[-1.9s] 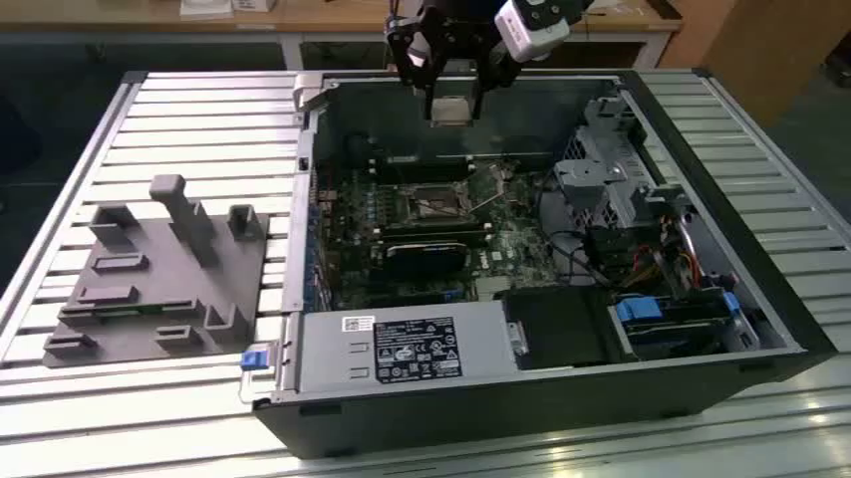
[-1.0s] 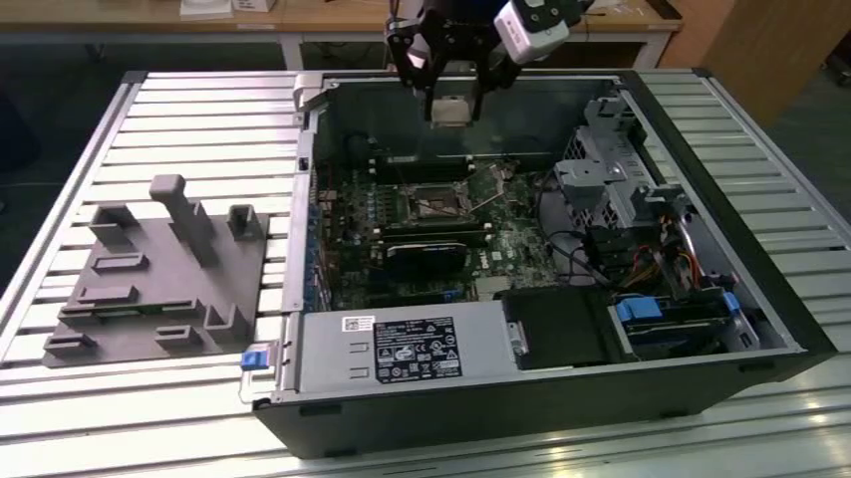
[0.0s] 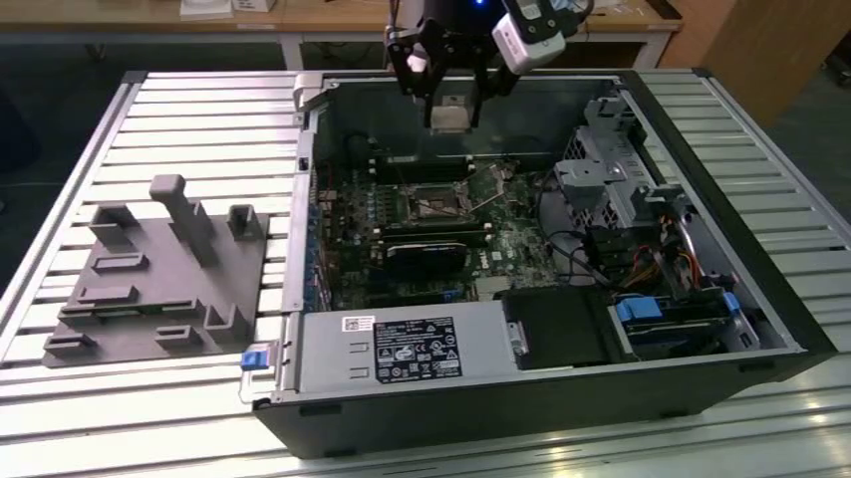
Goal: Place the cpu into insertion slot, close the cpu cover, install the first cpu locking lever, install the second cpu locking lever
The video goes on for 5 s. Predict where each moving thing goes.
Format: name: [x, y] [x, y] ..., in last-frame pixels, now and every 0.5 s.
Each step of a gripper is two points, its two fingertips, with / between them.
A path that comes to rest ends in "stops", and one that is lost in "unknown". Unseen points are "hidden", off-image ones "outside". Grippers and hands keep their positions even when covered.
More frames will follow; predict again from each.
square silver CPU: [449, 119] [449, 122] [449, 125] [449, 127] [449, 128] [448, 129] [448, 132] [448, 134] [447, 136] stops
gripper: [467, 133]/[429, 134] [467, 136]/[429, 136] [466, 138]/[429, 138] [466, 140]/[428, 140] [466, 141]/[428, 142] [466, 143]/[428, 144] [465, 145]/[428, 146] [465, 147]/[428, 148] [464, 149]/[428, 149] stops

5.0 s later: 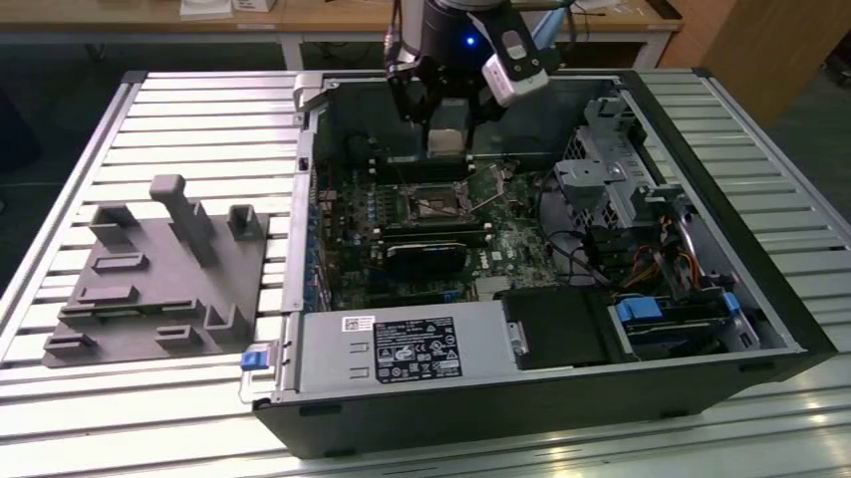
square silver CPU: [445, 142] [445, 148] [444, 153] [443, 157] [442, 161] stops
gripper: [462, 154]/[426, 155] [461, 160]/[426, 160] [460, 166]/[425, 166] [459, 170]/[425, 171] [458, 172]/[424, 172] stops

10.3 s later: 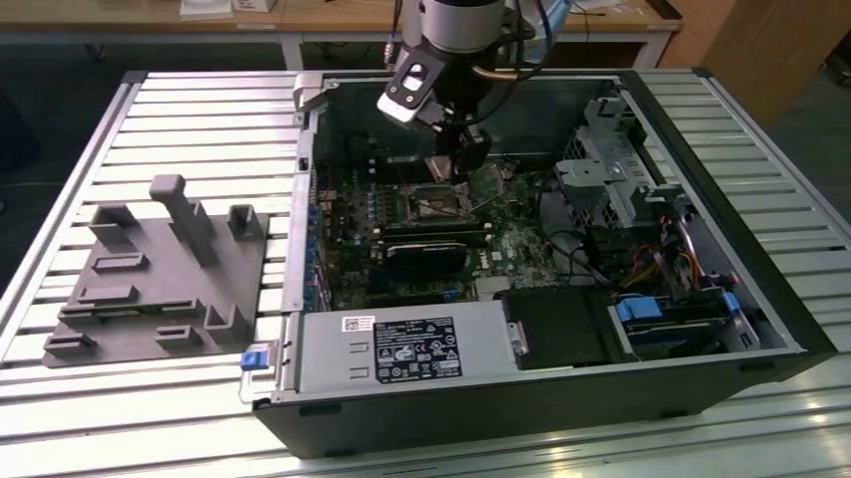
square silver CPU: [445, 166] [446, 167] [447, 167] [449, 168] [449, 171] [449, 174] [447, 179] [446, 183] [444, 188] [442, 191] [440, 194]
gripper: [456, 190]/[444, 166] [455, 191]/[446, 166] [454, 191]/[448, 167] [455, 192]/[450, 167] [458, 194]/[453, 169] [457, 198]/[452, 174] [454, 203]/[449, 178] [450, 206]/[445, 181] [449, 210]/[445, 185] stops

